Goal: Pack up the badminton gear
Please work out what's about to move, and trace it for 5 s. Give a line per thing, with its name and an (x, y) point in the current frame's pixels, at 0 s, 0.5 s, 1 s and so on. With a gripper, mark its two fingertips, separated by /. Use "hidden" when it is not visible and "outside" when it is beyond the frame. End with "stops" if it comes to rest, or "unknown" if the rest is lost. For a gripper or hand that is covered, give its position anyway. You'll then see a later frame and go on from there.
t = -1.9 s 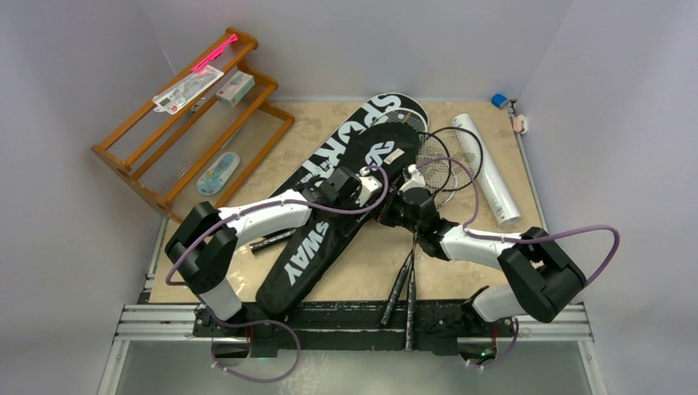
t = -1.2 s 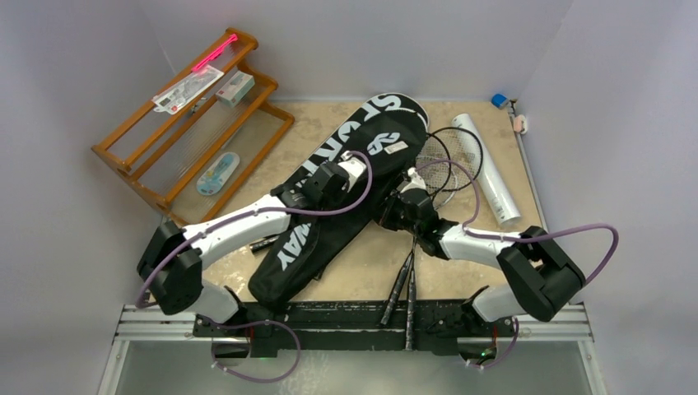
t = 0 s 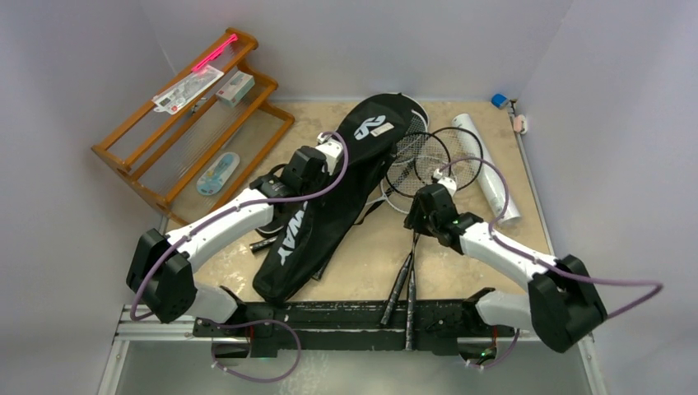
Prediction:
black Crossway racket bag: (341, 192) (335, 195) (328, 197) (324, 198) (322, 198) (322, 197) (326, 197) (342, 200) (338, 211) stops
black racket with silver-marked grip: (416, 239) (417, 247) (418, 255) (415, 266) (401, 280) (392, 274) (368, 239) (362, 214) (356, 221) stops
robot's left gripper: (321, 189)/(322, 189) (320, 189)/(321, 190) (316, 193)/(317, 194) (313, 192)/(314, 192) (311, 191)/(312, 191) (313, 192)/(314, 192) (321, 195)/(322, 195) (344, 205)/(345, 205) (338, 208)/(339, 208) stops
robot's right gripper: (406, 220)/(418, 224) (416, 222)/(416, 222) (417, 234)/(417, 234) (411, 252)/(411, 252) (393, 269)/(393, 269) (379, 259)/(379, 259) (360, 218)/(360, 217) (358, 193)/(358, 193) (344, 191)/(359, 192) (363, 241)/(377, 240) (363, 295)/(377, 292)

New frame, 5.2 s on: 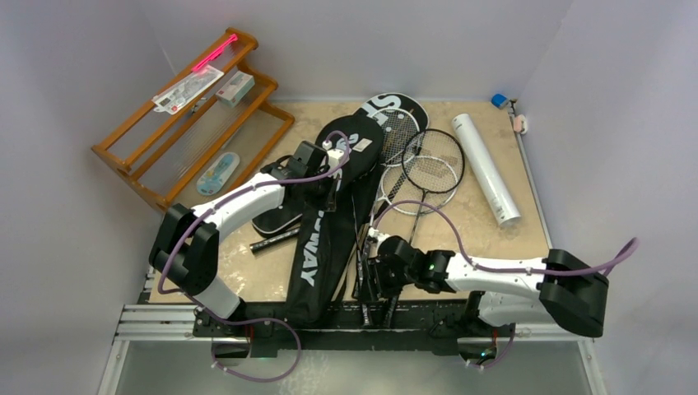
black Crossway racket bag: (336, 212) (328, 207) (321, 202) (285, 204) (279, 205) (278, 205) (278, 205) (282, 203) (299, 195) (316, 186) (313, 185)
black racket with silver-marked grip: (356, 222) (337, 214) (330, 208) (298, 204) (296, 205) (296, 205) (296, 205) (298, 204) (312, 199) (328, 194) (323, 192)
robot's left gripper: (334, 208)/(335, 209) (334, 210)/(335, 210) (338, 209)/(342, 211) (323, 211)/(339, 217) (299, 238)/(316, 237) (295, 225)/(312, 221) (299, 218)/(313, 215) (303, 219)/(304, 219) (324, 197)/(326, 197) (358, 218)/(359, 218) (349, 211)/(356, 211)
robot's right gripper: (359, 299)/(370, 296) (345, 289)/(349, 288) (337, 283)/(341, 281) (324, 269)/(328, 267) (323, 272)/(327, 270) (322, 272)/(326, 270) (322, 272)/(326, 270) (321, 272)/(325, 270) (340, 258)/(345, 256) (356, 253)/(361, 250) (348, 246)/(353, 244)

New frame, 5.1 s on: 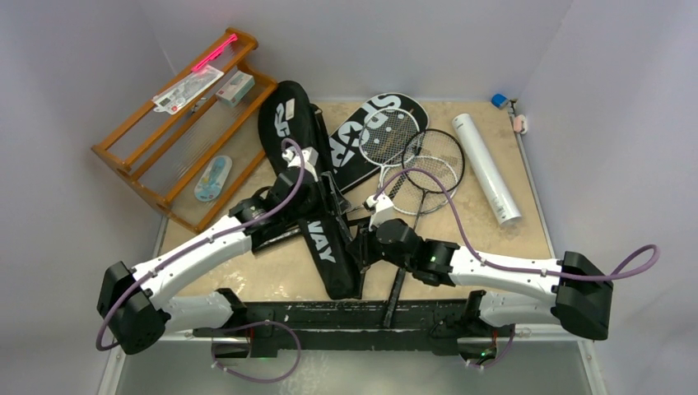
black Crossway racket bag: (312, 184) (310, 184) (312, 183) (317, 184) (315, 189) (314, 190) (309, 188) (306, 187) (305, 187) (307, 192) (311, 202)
robot's left gripper: (331, 207)/(348, 204) (312, 199)/(333, 195) (325, 193)/(326, 192) (324, 200)/(325, 200) (325, 205)/(326, 205) (331, 206)/(332, 206) (346, 207)/(347, 207) (309, 196)/(330, 191) (310, 195)/(324, 192) (317, 192)/(318, 191) (321, 200)/(322, 200)
robot's right gripper: (348, 246)/(353, 243) (347, 246)/(353, 243) (347, 246)/(352, 244) (350, 254)/(355, 251) (355, 257)/(360, 253) (355, 256)/(360, 253) (346, 252)/(351, 249) (347, 252)/(351, 249) (346, 252)/(351, 249) (344, 255)/(349, 251) (340, 263)/(349, 255)

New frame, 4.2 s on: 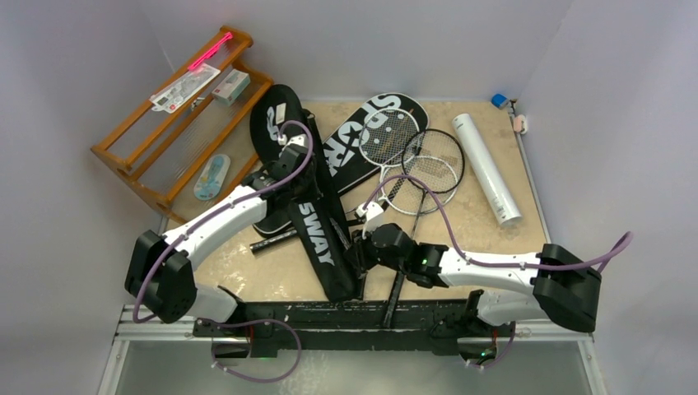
black Crossway racket bag: (304, 187) (309, 197) (313, 207) (316, 216) (313, 219) (311, 220) (312, 216) (334, 206) (340, 209) (347, 212) (345, 213)
black racket with silver-marked grip: (318, 193) hidden hidden hidden hidden hidden hidden (336, 210) hidden hidden hidden
robot's left gripper: (317, 193)/(318, 193) (315, 195)/(316, 195) (326, 206)/(327, 206) (325, 212)/(326, 212) (322, 221)/(323, 221) (320, 222)/(322, 222) (317, 222)/(318, 222) (310, 199)/(311, 199) (297, 212)/(319, 217) (316, 212)/(342, 225) (330, 218)/(355, 230)
robot's right gripper: (345, 253)/(350, 250) (344, 260)/(350, 256) (336, 258)/(349, 246) (353, 246)/(369, 241) (333, 237)/(350, 236) (332, 231)/(345, 231) (333, 222)/(333, 222) (347, 199)/(347, 199) (357, 217)/(357, 217) (355, 215)/(355, 215) (351, 213)/(351, 213)

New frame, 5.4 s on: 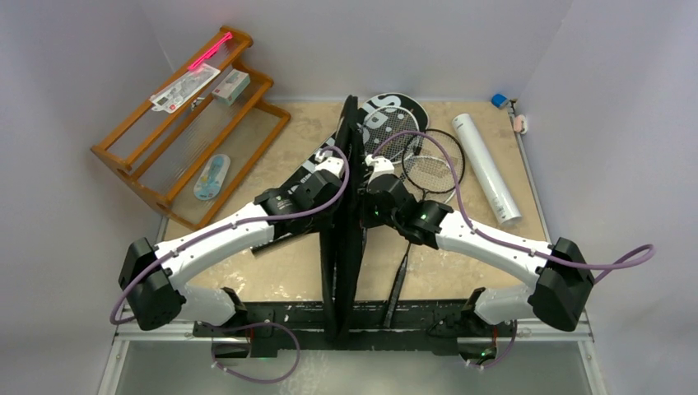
black Crossway racket bag: (344, 214) (334, 217) (327, 213) stops
black racket with dark grip: (416, 224) (416, 224) (416, 224) (412, 223) (418, 228) (412, 266) (413, 278) (406, 279) (394, 280) (371, 266) (352, 232)
robot's left gripper: (327, 214)/(328, 214) (320, 209)/(322, 210) (314, 196)/(315, 197) (316, 201)/(317, 201) (316, 198)/(318, 199) (318, 200)/(319, 201) (318, 201)/(320, 201) (318, 200)/(320, 200) (320, 201)/(321, 202) stops
robot's right gripper: (355, 212)/(355, 212) (373, 218)/(392, 216) (406, 226)/(423, 231) (406, 225)/(408, 226) (418, 225)/(418, 225) (410, 266)/(410, 266) (408, 274)/(408, 274) (410, 283)/(411, 283) (391, 278)/(391, 278) (368, 262)/(368, 262) (350, 222)/(350, 222)

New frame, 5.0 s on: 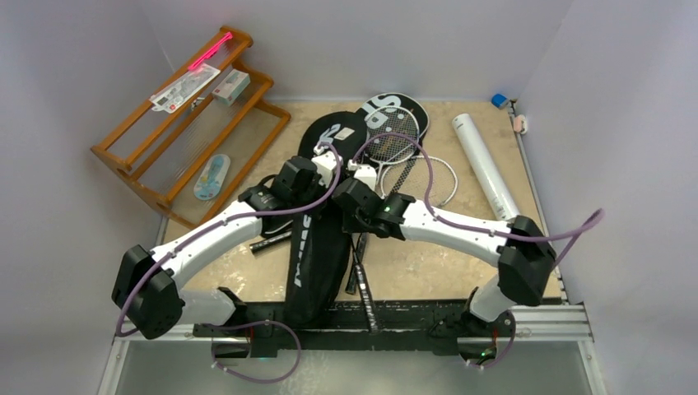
black racket with dark grip: (350, 229) (334, 213) (327, 220) (325, 220) (325, 220) (324, 220) (322, 219) (323, 213) (322, 212) (322, 212) hidden
robot's left gripper: (325, 203)/(326, 204) (325, 202)/(326, 202) (323, 203)/(324, 204) (322, 206)/(323, 206) (324, 207)/(325, 208) (324, 208)/(325, 209) (324, 208)/(324, 209) (313, 225)/(329, 234) (305, 243)/(317, 248) (310, 244)/(316, 246) (317, 236)/(318, 237)
robot's right gripper: (348, 220)/(348, 220) (332, 205)/(332, 205) (329, 205)/(344, 206) (338, 237)/(350, 236) (319, 281)/(330, 279) (306, 279)/(314, 279) (306, 274)/(310, 274) (310, 261)/(313, 261) (309, 259)/(312, 259) (310, 259)/(313, 259) (312, 252)/(315, 252)

